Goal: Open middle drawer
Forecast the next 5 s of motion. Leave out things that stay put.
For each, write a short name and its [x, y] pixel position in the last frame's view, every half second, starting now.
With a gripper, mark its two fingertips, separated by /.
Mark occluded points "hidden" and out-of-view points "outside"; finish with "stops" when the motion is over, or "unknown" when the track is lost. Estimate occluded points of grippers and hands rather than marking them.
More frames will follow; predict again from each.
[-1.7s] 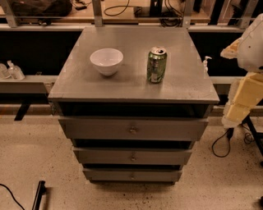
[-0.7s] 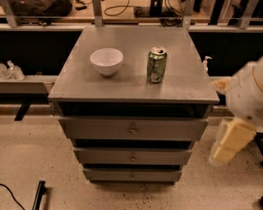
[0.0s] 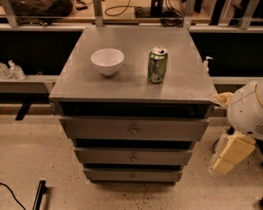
robot gripper: [212, 98]/[212, 174] [198, 123]/[196, 192] [188, 133]/[184, 199] [180, 136]/[174, 200] [173, 140]/[165, 199] [167, 143]/[156, 197] [161, 146]/[148, 195] [159, 147]/[150, 196] [164, 149]/[160, 196] [159, 149]/[157, 194] [160, 147]/[160, 191]

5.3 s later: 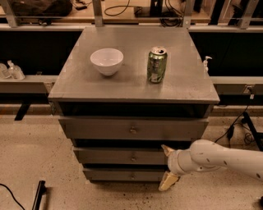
robot gripper: [162, 146]/[161, 189] [163, 142]/[161, 184] [166, 142]/[162, 182] [164, 144]/[160, 176] [162, 146]/[159, 169] [161, 148]/[158, 166] [159, 154]/[157, 167] [159, 151]/[157, 170] [159, 148]/[157, 174] [160, 146]/[158, 177] [159, 151]/[157, 174]

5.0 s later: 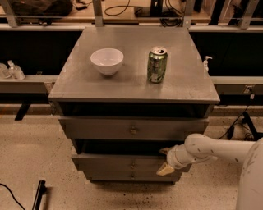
grey drawer with round knob: [133, 159] [133, 159] [133, 162] [133, 167] stops
robot gripper: [159, 151]/[157, 174] [159, 153]/[158, 176] [158, 161]/[158, 179] [158, 172]/[158, 182] [157, 176]/[158, 182] [158, 162]/[165, 194] [157, 160]/[161, 189] [158, 162]/[160, 179] [158, 163]/[159, 169] [155, 166]/[156, 170] [152, 169]/[153, 171]

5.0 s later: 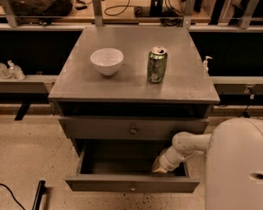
grey drawer with round knob: [133, 169] [133, 170] [133, 172] [133, 174] [133, 175] [133, 176] [133, 176] [133, 176] [133, 177] [133, 178] [133, 180]
robot gripper: [152, 169]/[153, 171] [150, 173]/[151, 176] [149, 178]/[150, 180] [149, 181]/[151, 184] [149, 185]/[151, 187] [148, 186]/[150, 189] [145, 184]/[146, 187] [141, 185]/[143, 187] [139, 187]/[141, 190] [138, 192]/[140, 194] [138, 196]/[140, 199]

